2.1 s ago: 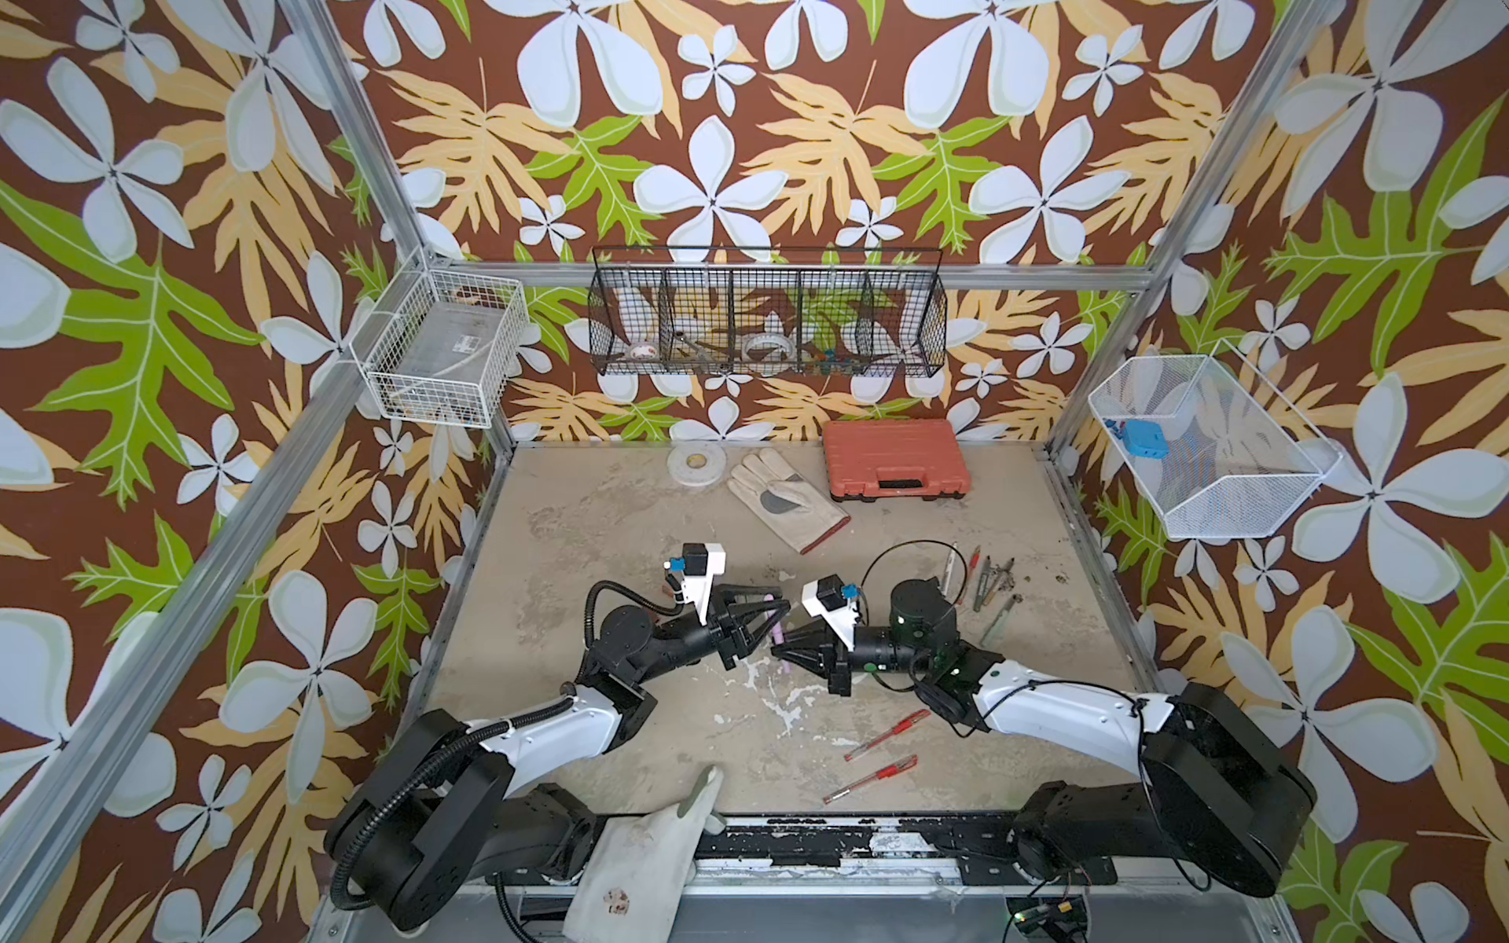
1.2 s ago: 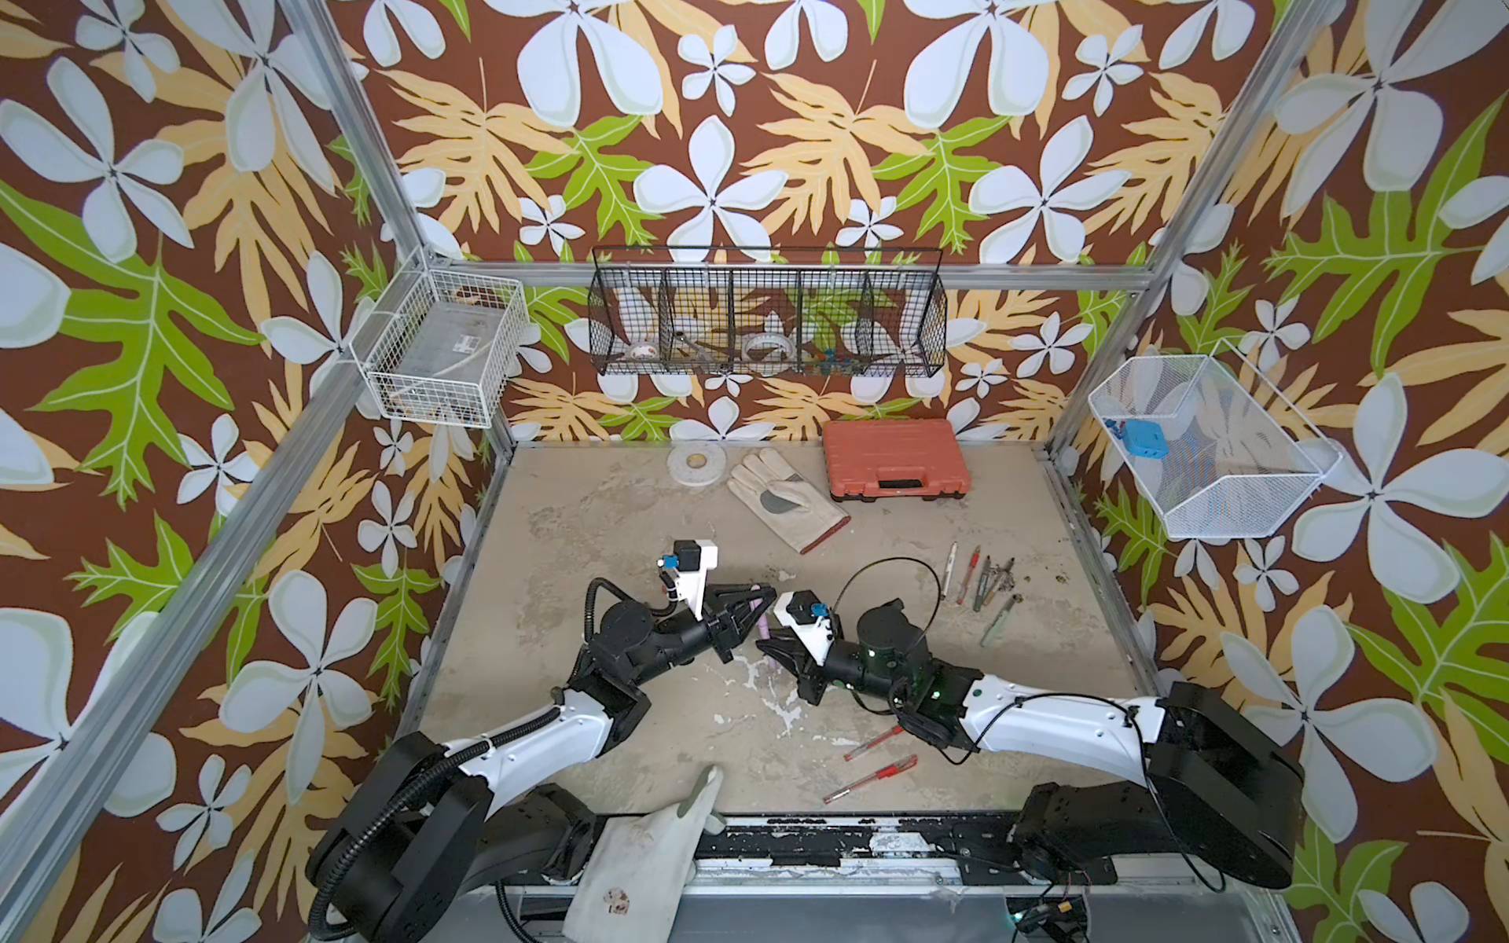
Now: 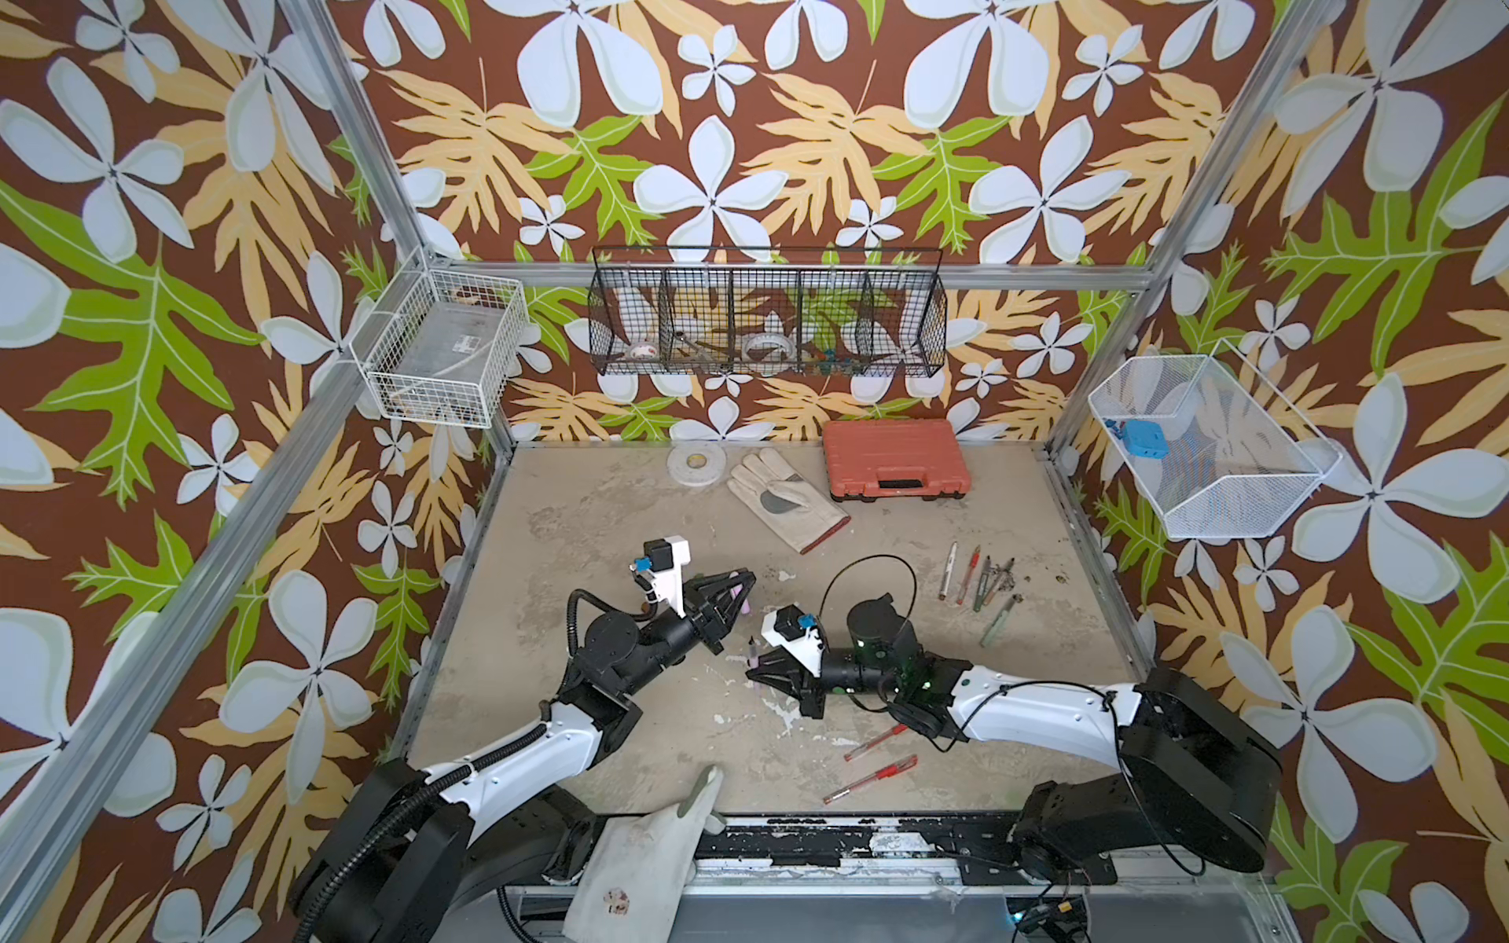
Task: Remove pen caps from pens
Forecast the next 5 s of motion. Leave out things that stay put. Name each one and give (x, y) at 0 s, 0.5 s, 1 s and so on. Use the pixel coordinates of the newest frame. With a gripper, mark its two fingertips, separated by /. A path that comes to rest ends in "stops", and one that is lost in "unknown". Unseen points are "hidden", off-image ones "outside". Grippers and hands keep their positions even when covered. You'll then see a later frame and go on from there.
pink pen: (752, 655) (766, 646) (817, 612) (859, 585) (861, 585) (863, 585) (882, 581) (922, 586) hidden hidden (908, 587)
robot's left gripper: (748, 573)/(752, 576) (724, 568)/(728, 570) (726, 564)/(732, 564) (718, 577)/(724, 576) (720, 588)/(727, 587) (717, 592)/(732, 590) (713, 585)/(740, 583) (728, 574)/(753, 580) (731, 576)/(755, 584) (733, 575)/(756, 583) (759, 578)/(780, 590)
robot's right gripper: (748, 672)/(749, 670) (764, 661)/(765, 658) (816, 607)/(818, 606) (848, 591)/(850, 590) (850, 591)/(852, 590) (852, 591)/(854, 590) (866, 584)/(868, 583) (922, 588)/(923, 588) (913, 587)/(919, 589) (906, 583)/(917, 586) (877, 563)/(900, 557)

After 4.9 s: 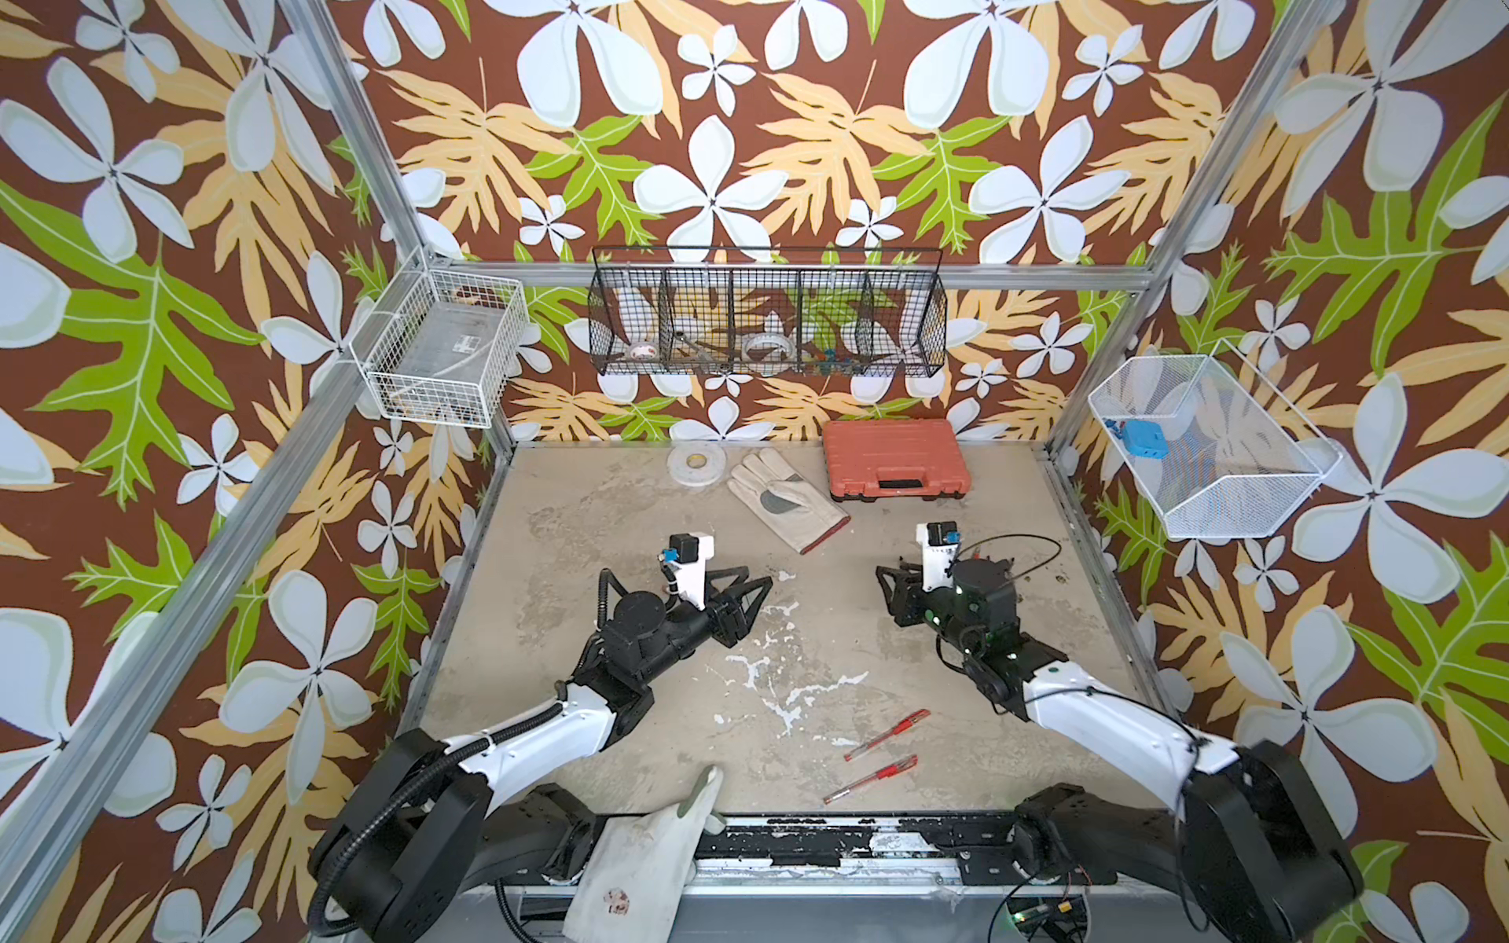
red pen: (887, 733) (887, 733) (887, 733) (887, 733) (887, 733) (887, 733) (872, 721) (849, 701) (831, 654) (802, 554) (786, 547)
clear and red pen cap: (915, 717) (915, 717) (915, 717) (915, 717) (915, 717) (915, 717) (898, 703) (869, 679) (849, 629) (809, 532) (793, 521)
robot's left gripper: (750, 571)/(771, 582) (767, 640)/(788, 648) (817, 706)/(838, 728) (835, 741)/(851, 766) (857, 741)/(871, 760) (865, 738)/(877, 754) (857, 730)/(863, 737) (843, 718)/(847, 722) (821, 680)/(826, 684) (789, 580)/(793, 581) (770, 587)/(774, 589)
robot's right gripper: (879, 569)/(901, 566) (893, 596)/(916, 588) (913, 654)/(933, 657) (922, 692)/(941, 697) (925, 698)/(942, 702) (924, 697)/(942, 700) (924, 693)/(941, 697) (924, 691)/(940, 695) (907, 658)/(923, 661) (873, 595)/(887, 597) (852, 568)/(865, 565)

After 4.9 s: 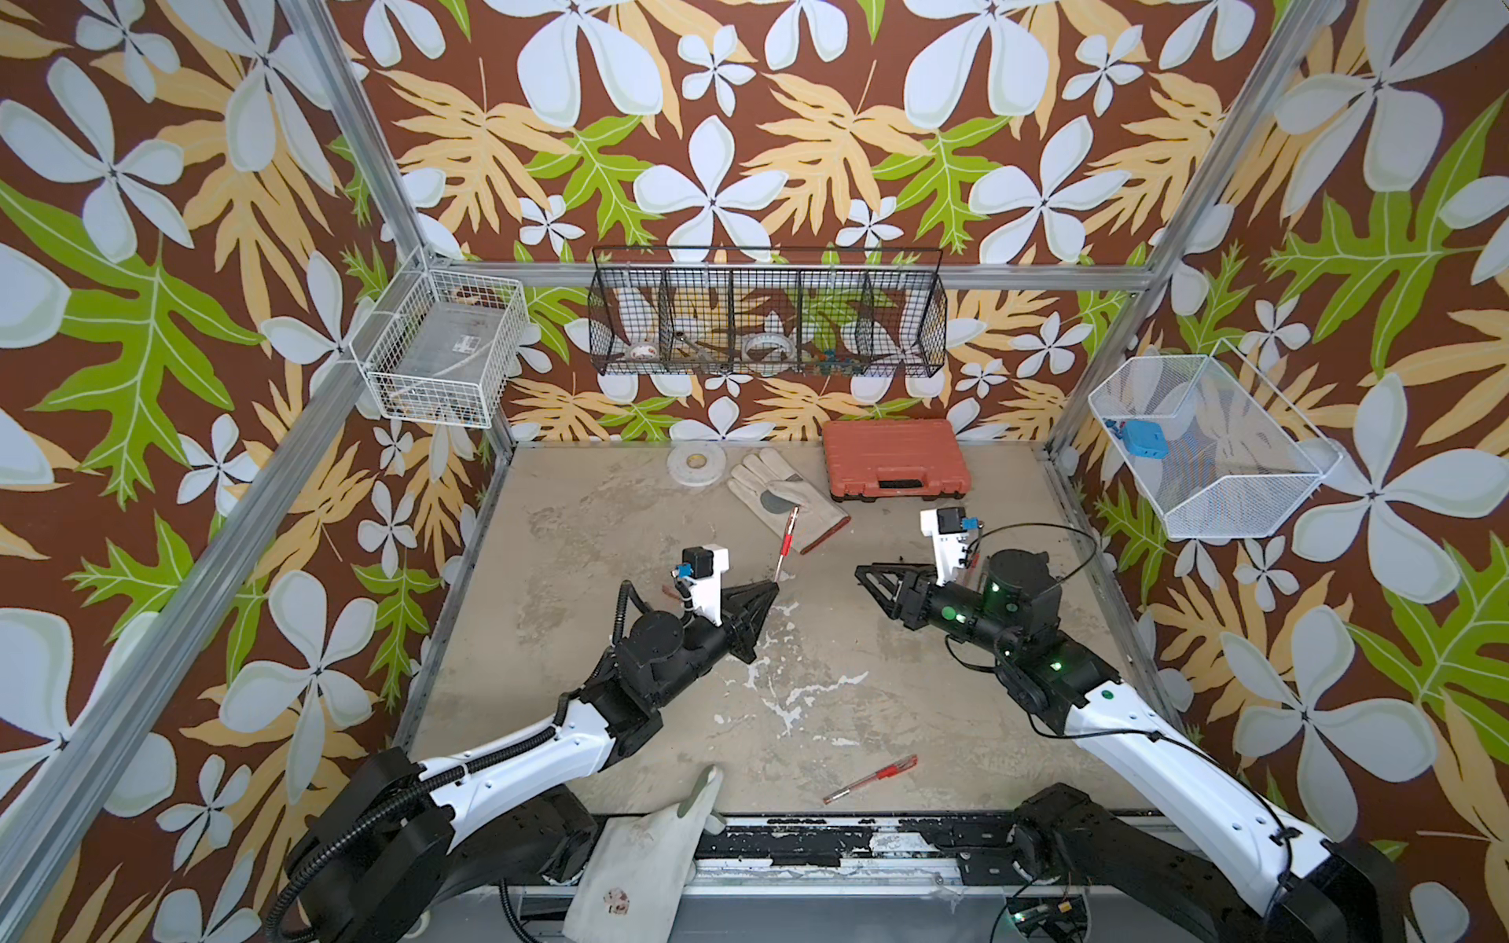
red pen: (785, 545) (788, 556) (795, 571) (817, 580) (830, 593) (832, 599) (841, 596) (814, 617) (792, 632) (785, 636) (785, 645)
clear and red pen cap: (792, 519) (797, 530) (804, 545) (829, 557) (842, 569) (842, 572) (851, 569) (816, 593) (795, 611) (785, 612) (784, 618)
robot's left gripper: (772, 584)/(776, 586) (774, 596)/(778, 598) (780, 605)/(784, 607) (800, 617)/(803, 619) (810, 626)/(812, 629) (818, 634)/(820, 637) (810, 615)/(826, 635) (762, 591)/(786, 610) (770, 597)/(788, 613) (784, 603)/(795, 615) (785, 605)/(787, 607)
robot's right gripper: (857, 570)/(871, 568) (841, 584)/(854, 576) (837, 599)/(847, 590) (817, 615)/(824, 604) (818, 614)/(824, 605) (816, 612)/(818, 609) (827, 605)/(827, 604) (795, 632)/(795, 630) (781, 643)/(782, 642) (772, 650)/(773, 649) (769, 653)/(770, 650)

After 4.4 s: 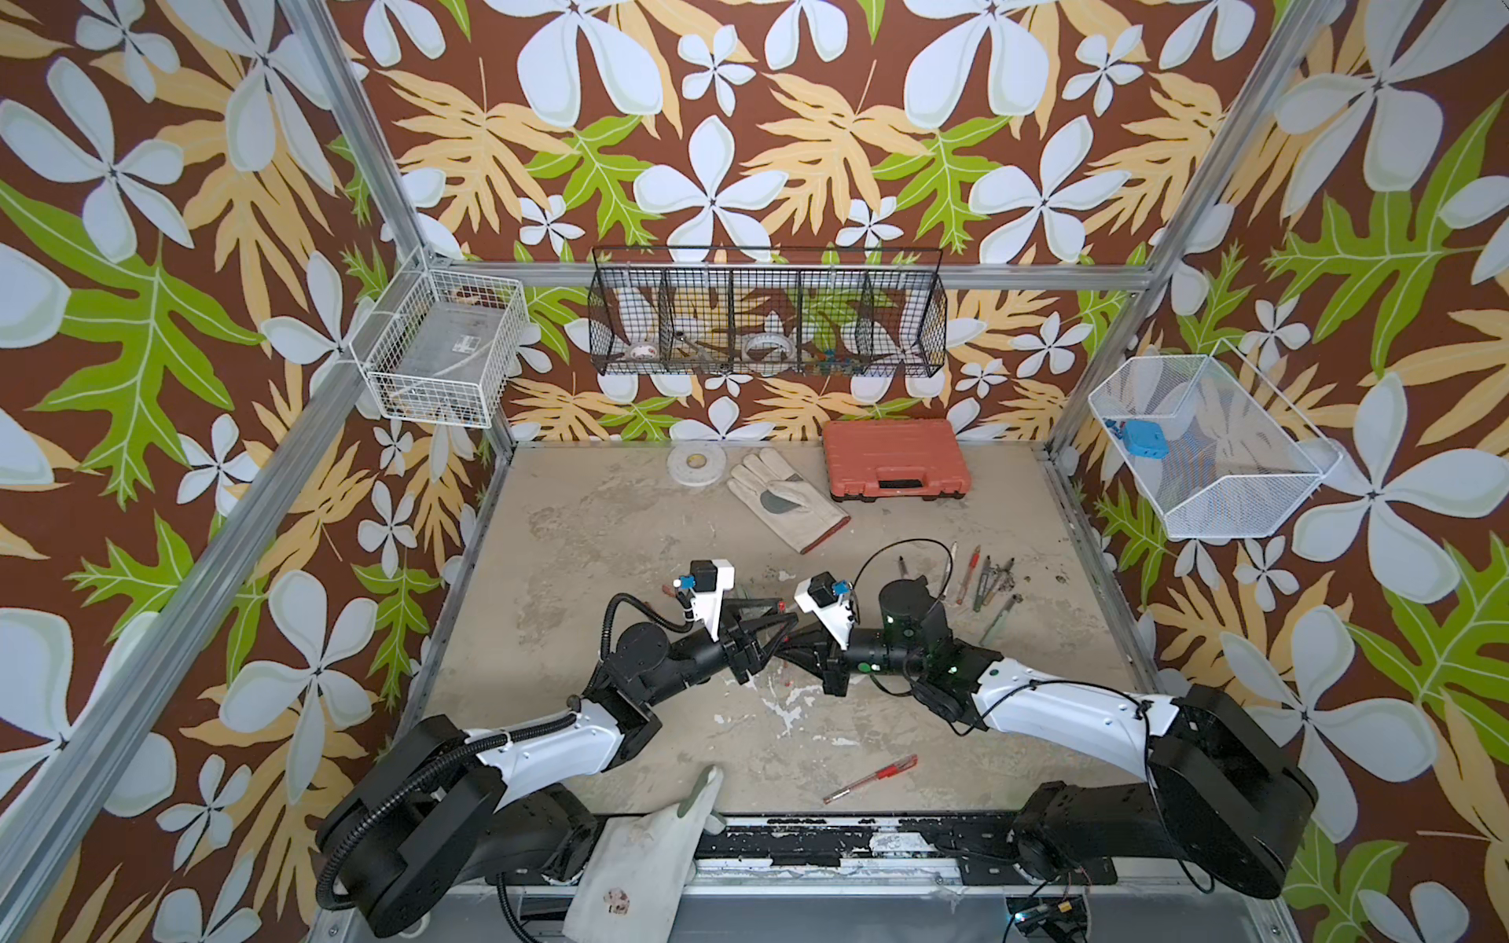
robot's left gripper: (782, 603)/(795, 617) (785, 605)/(788, 608) (784, 608)/(787, 612) (794, 621)/(796, 625) (796, 625)/(798, 630) (793, 617)/(800, 634) (797, 626)/(797, 627) (789, 621)/(791, 625) (778, 601)/(781, 603) (768, 610)/(770, 613) (761, 614)/(764, 617)

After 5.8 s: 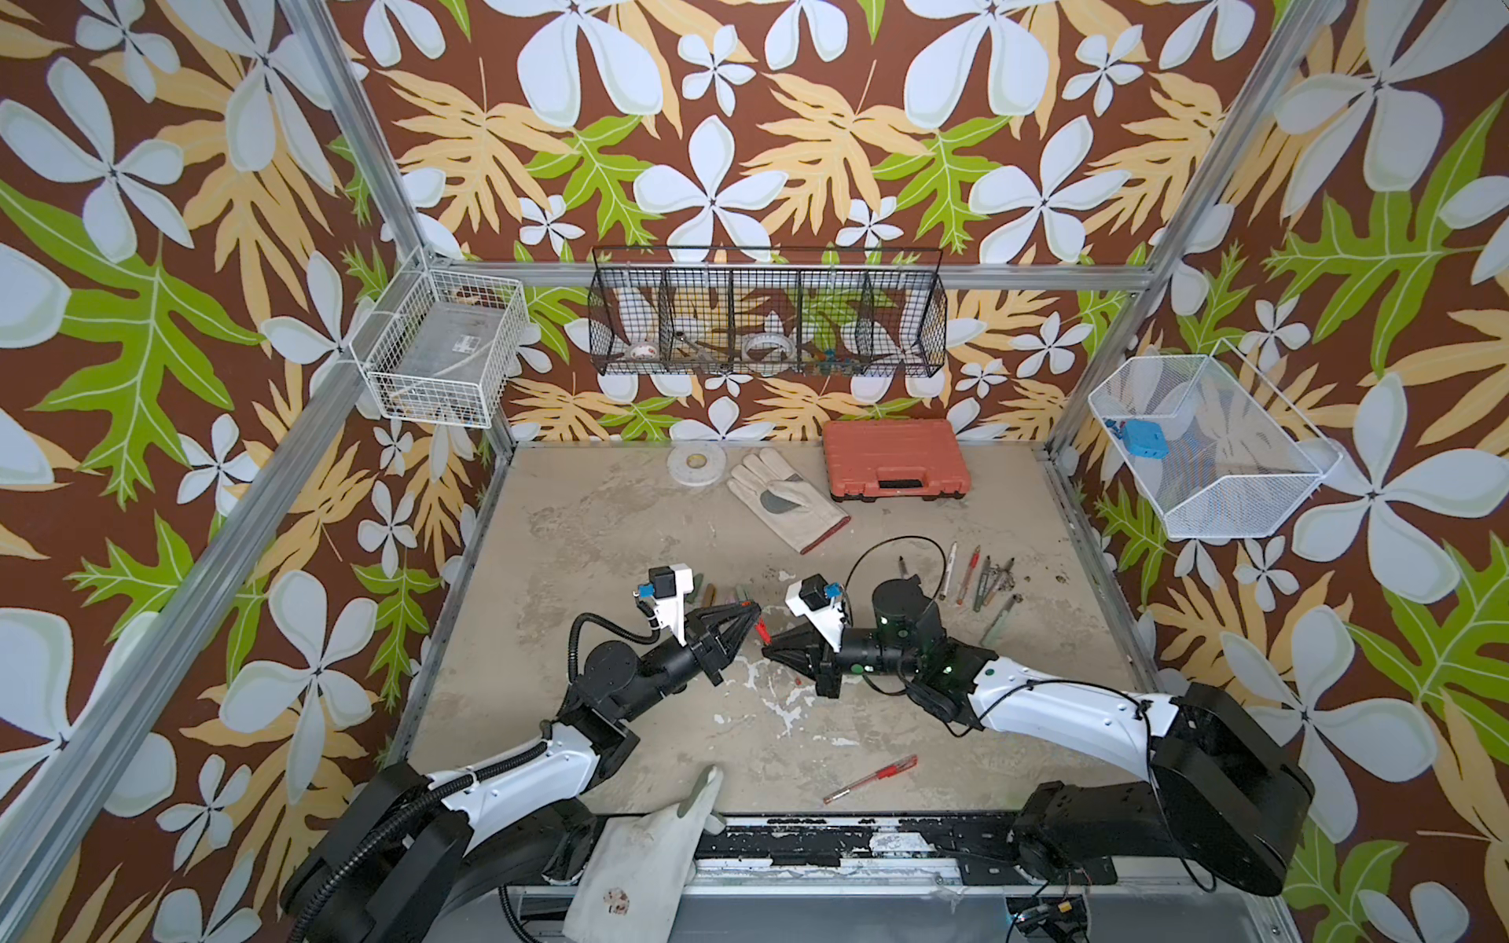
red pen: (766, 641) (763, 655) (791, 632) (842, 595) (871, 590) (881, 586) (890, 587) (896, 593) stops
clear and red pen cap: (750, 611) (725, 593) (715, 581) (719, 575) hidden hidden hidden hidden hidden hidden (724, 589)
robot's left gripper: (753, 603)/(755, 605) (735, 587)/(737, 589) (721, 561)/(724, 561) (732, 578)/(736, 577) (727, 575)/(731, 575) (721, 578)/(740, 576) (723, 567)/(748, 569) (738, 585)/(763, 591) (737, 583)/(762, 589) (740, 579)/(767, 589) (798, 640)/(822, 662)
robot's right gripper: (763, 654)/(764, 652) (757, 681)/(758, 679) (790, 642)/(791, 640) (833, 603)/(835, 602) (871, 596)/(873, 596) (870, 594)/(872, 594) (879, 589)/(881, 588) (891, 591)/(893, 591) (887, 597)/(895, 598) (889, 586)/(912, 585) (903, 617)/(929, 617)

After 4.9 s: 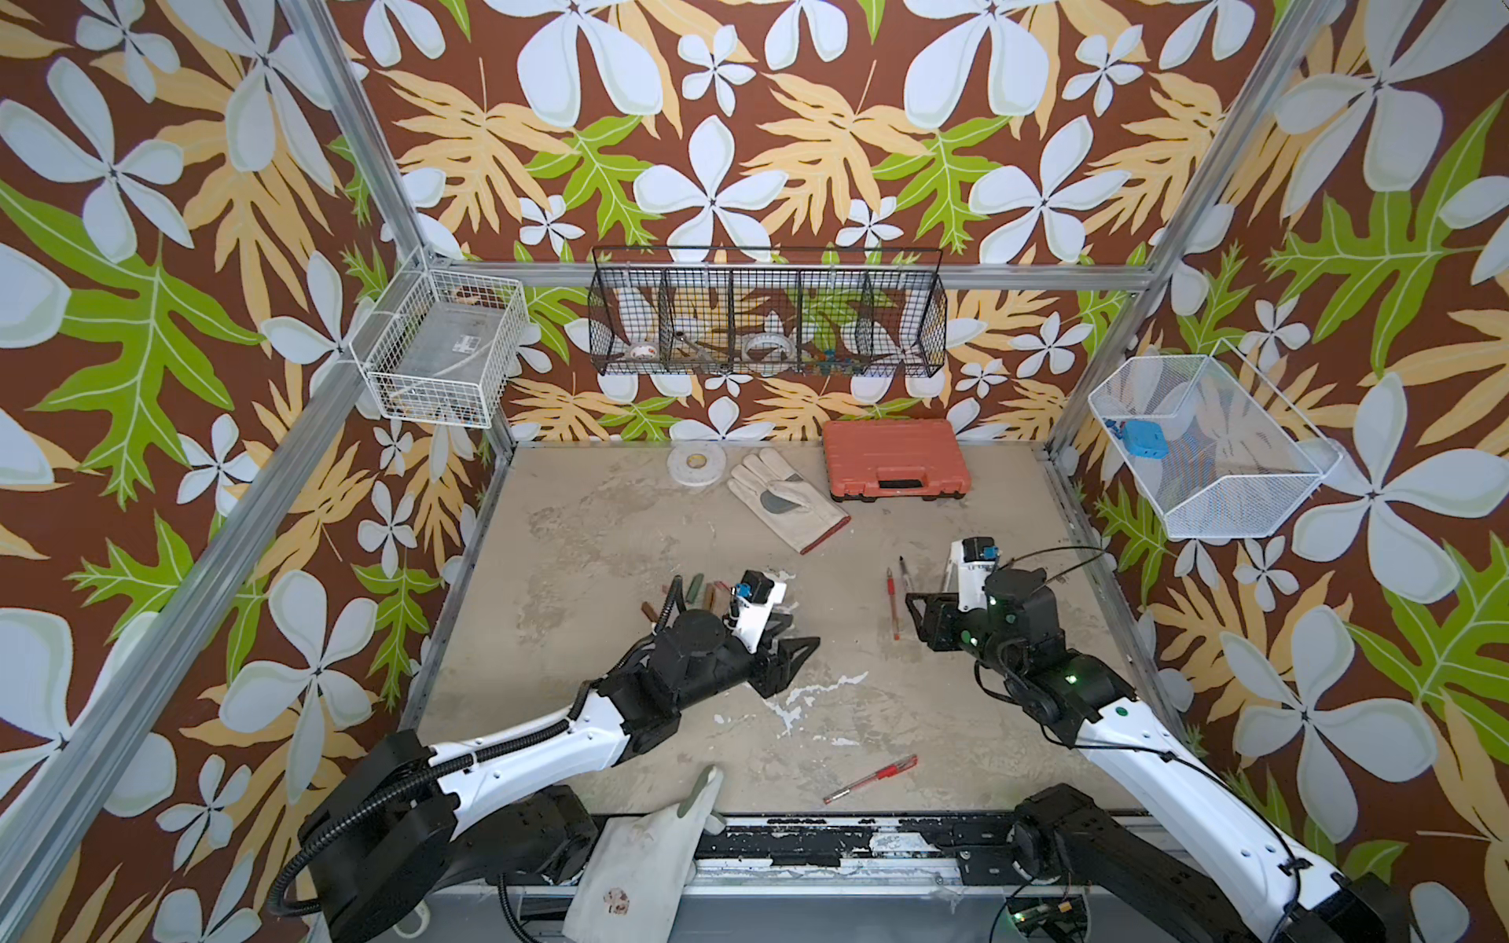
red pen: (870, 778) (870, 778) (870, 778) (870, 778) (871, 778) (870, 774) (848, 731) (802, 604) (778, 549) (788, 562) (804, 568)
robot's left gripper: (792, 620)/(817, 641) (826, 736)/(847, 770) (834, 761)/(849, 792) (847, 777)/(858, 803) (841, 778)/(851, 800) (847, 778)/(850, 785) (821, 754)/(824, 759) (773, 613)/(777, 615) (770, 588)/(773, 589) (777, 597)/(780, 598) (794, 608)/(797, 611)
robot's right gripper: (908, 598)/(935, 598) (890, 658)/(910, 660) (887, 674)/(906, 675) (886, 677)/(905, 679) (885, 682)/(904, 683) (882, 681)/(900, 684) (880, 663)/(900, 665) (872, 582)/(892, 583) (814, 593)/(826, 582) (819, 607)/(829, 592) (821, 604)/(830, 591)

